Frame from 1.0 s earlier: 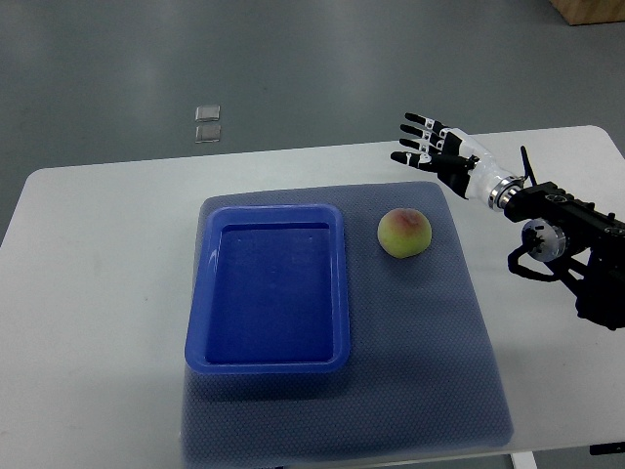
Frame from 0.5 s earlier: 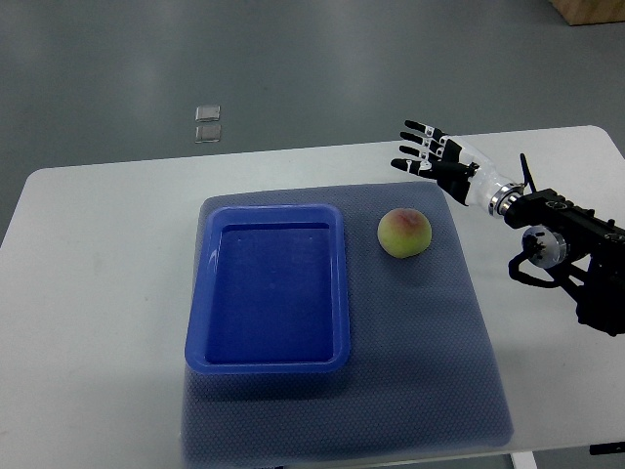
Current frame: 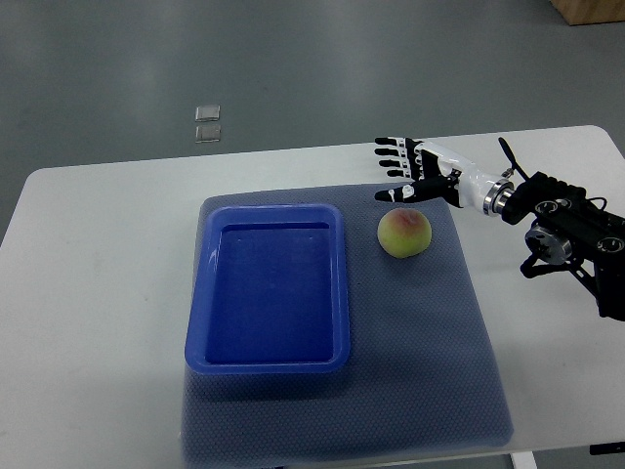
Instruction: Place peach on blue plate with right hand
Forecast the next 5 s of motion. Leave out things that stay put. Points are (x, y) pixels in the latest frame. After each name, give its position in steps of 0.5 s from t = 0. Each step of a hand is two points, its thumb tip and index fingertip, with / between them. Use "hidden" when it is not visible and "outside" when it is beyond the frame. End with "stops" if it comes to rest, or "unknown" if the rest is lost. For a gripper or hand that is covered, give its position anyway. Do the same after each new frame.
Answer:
yellow-red peach: (404, 233) (404, 233) (404, 233) (404, 233) (404, 233) (401, 235) (377, 222) (293, 251) (246, 274) (259, 289) (264, 297)
black and white robot hand: (377, 196)/(376, 141) (385, 221)/(364, 159) (405, 236)/(379, 178) (417, 252)/(389, 195) (415, 254)/(386, 197) (412, 256)/(386, 213) (388, 242)/(363, 198) (308, 271)/(275, 224) (264, 294)/(227, 246) (278, 303)/(237, 251) (303, 284)/(260, 229)

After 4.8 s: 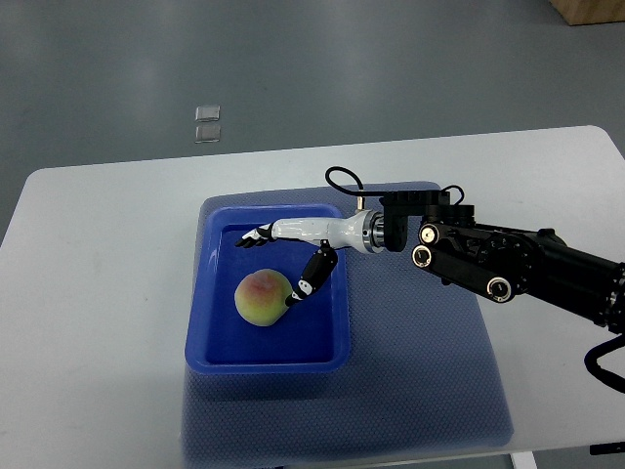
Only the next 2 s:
black and white robot hand: (288, 302)/(236, 244) (328, 255)/(299, 204) (368, 207)/(361, 163) (388, 179)/(395, 139) (382, 180)/(389, 139)

